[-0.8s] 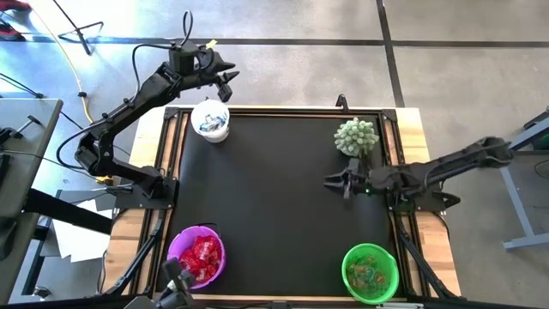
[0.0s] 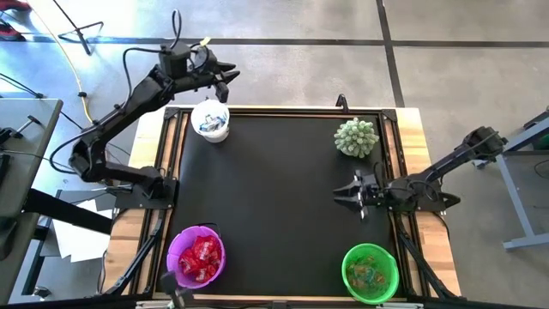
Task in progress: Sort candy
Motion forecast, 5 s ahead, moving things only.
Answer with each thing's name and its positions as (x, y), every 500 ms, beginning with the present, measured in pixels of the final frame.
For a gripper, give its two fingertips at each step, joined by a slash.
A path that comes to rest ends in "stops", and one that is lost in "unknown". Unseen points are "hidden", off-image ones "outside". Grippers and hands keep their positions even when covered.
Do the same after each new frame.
left gripper: (240, 72)/(236, 65) (242, 78)/(238, 71) (243, 80)/(239, 73) (244, 82)/(240, 75) (244, 82)/(240, 75) (245, 83)/(242, 76) (251, 96)/(249, 89) (256, 123)/(256, 115) (256, 151)/(255, 143) (245, 156)/(245, 149) (238, 162)/(238, 155)
right gripper: (333, 191)/(334, 199) (333, 186)/(332, 193) (332, 188)/(332, 194) (333, 189)/(333, 195) (340, 183)/(340, 190) (346, 178)/(346, 185) stops

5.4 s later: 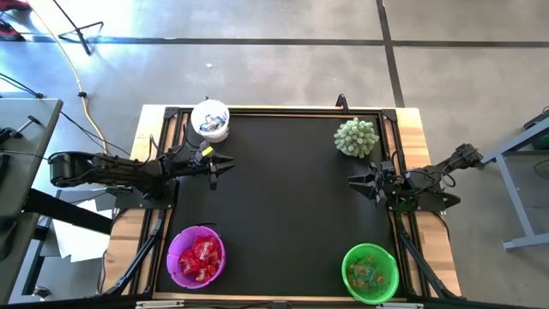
left gripper: (235, 166)/(234, 159) (232, 167)/(231, 160) (223, 160)/(222, 153) (219, 158)/(217, 151) stops

